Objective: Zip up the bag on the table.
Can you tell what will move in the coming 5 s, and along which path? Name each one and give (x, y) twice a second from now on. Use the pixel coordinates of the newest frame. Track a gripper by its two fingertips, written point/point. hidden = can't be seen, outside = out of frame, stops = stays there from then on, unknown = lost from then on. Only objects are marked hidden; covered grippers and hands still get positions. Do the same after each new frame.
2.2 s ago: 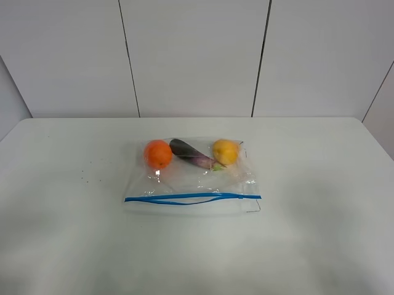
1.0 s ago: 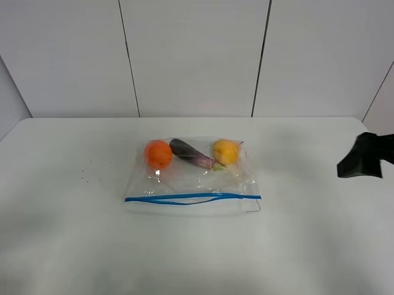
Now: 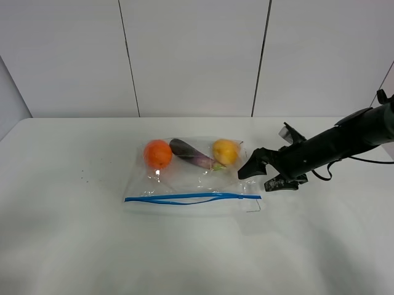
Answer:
clear zip bag of produce with blue zipper: (193, 172) (193, 172) (193, 172) (193, 172) (192, 171) (190, 168) (189, 162) (189, 152) (186, 150) stops
right gripper: (239, 176)/(265, 187) (236, 174)/(256, 189) (236, 173)/(252, 189) (236, 178)/(248, 191) (239, 182)/(245, 190) (240, 183)/(242, 187) (238, 174)/(240, 178) (239, 156)/(240, 161) (230, 151)/(231, 156) (223, 150)/(225, 155) (223, 150)/(225, 155)

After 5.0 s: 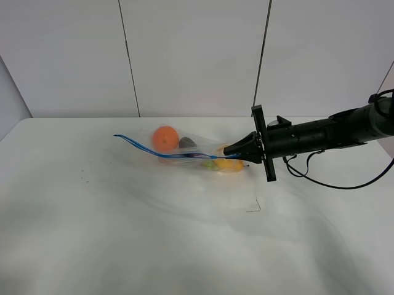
left gripper: outside outside (85, 132)/(55, 149) (148, 121)/(128, 152) (210, 148)/(190, 181) (226, 147)/(214, 179) (229, 150)/(222, 174) (227, 150)/(221, 171) (224, 149)/(219, 169) (224, 153)/(221, 166) (223, 155)/(221, 164)

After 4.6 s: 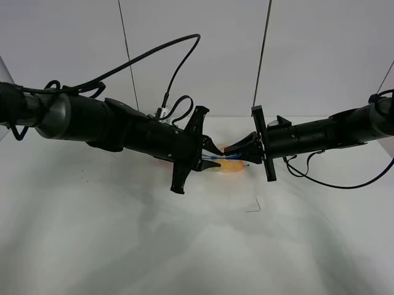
left gripper: (223, 154)/(221, 165) (223, 155)/(221, 163) (222, 156)/(221, 161) (196, 148)/(195, 153) (148, 140)/(147, 144) (116, 137)/(115, 142) (111, 123)/(105, 134) (111, 92)/(94, 112) (90, 112)/(63, 115) (78, 132)/(45, 132) (63, 142)/(27, 141)

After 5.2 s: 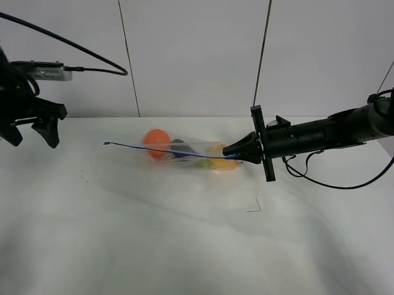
clear zip bag of produce with blue zipper: (177, 152) (177, 152) (177, 152) (177, 152) (177, 152) (177, 152) (177, 152) (177, 154) (179, 168) (179, 173) (179, 174)
left gripper: (54, 147)/(16, 145) (2, 227)/(0, 226) outside outside outside outside outside outside outside outside outside
right gripper: (222, 150)/(224, 155) (222, 150)/(224, 155) (222, 150)/(224, 155) (222, 150)/(224, 155) (222, 150)/(224, 155) (222, 150)/(224, 155) (222, 150)/(224, 155) (222, 149)/(224, 159) (228, 153)/(248, 175) (283, 127)/(319, 131) (309, 156)/(352, 157)

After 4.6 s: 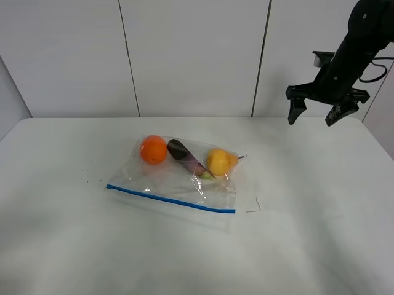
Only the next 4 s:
right gripper: (291, 124)/(328, 125) (312, 161)/(356, 162) (333, 198)/(383, 199) (368, 231)/(393, 231) outside outside outside outside outside

